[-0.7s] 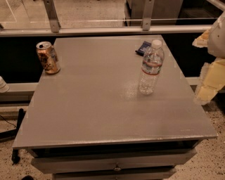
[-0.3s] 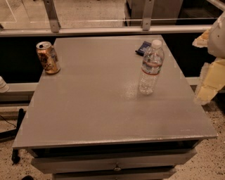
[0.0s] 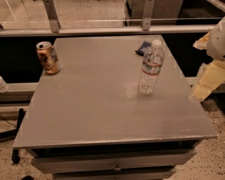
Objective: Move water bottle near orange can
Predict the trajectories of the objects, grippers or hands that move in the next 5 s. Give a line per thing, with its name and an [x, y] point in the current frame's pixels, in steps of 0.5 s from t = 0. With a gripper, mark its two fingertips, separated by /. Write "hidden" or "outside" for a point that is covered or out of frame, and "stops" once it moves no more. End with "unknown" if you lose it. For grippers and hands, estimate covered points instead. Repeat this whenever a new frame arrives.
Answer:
clear plastic water bottle: [151, 68] [151, 68] [151, 68] [150, 68] [146, 68] [140, 70] [141, 60] [143, 50] [126, 49] [102, 48] [80, 45]
yellow-fingered robot gripper: [193, 99]/[194, 45] [175, 95]/[189, 52] [159, 93]/[177, 59] [144, 93]/[163, 63] [133, 91]/[149, 65] [131, 84]/[140, 71] [133, 74]/[140, 63] [134, 65]/[142, 54] [118, 63]/[125, 53] [95, 60]/[101, 50] [73, 57]/[80, 47]

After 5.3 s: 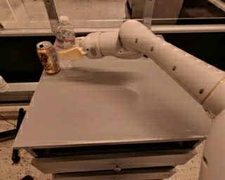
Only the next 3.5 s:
clear plastic water bottle: [65, 43] [61, 45] [58, 47] [57, 48] [56, 48] stops
orange drink can: [49, 58] [45, 58] [41, 57] stops
yellow-fingered robot gripper: [59, 54]/[66, 45] [55, 56]/[62, 46] [52, 57]/[59, 47] [53, 61]/[62, 43] [55, 64]/[65, 39] [56, 67]/[69, 37] [69, 65]/[83, 35] [81, 63]/[95, 33]

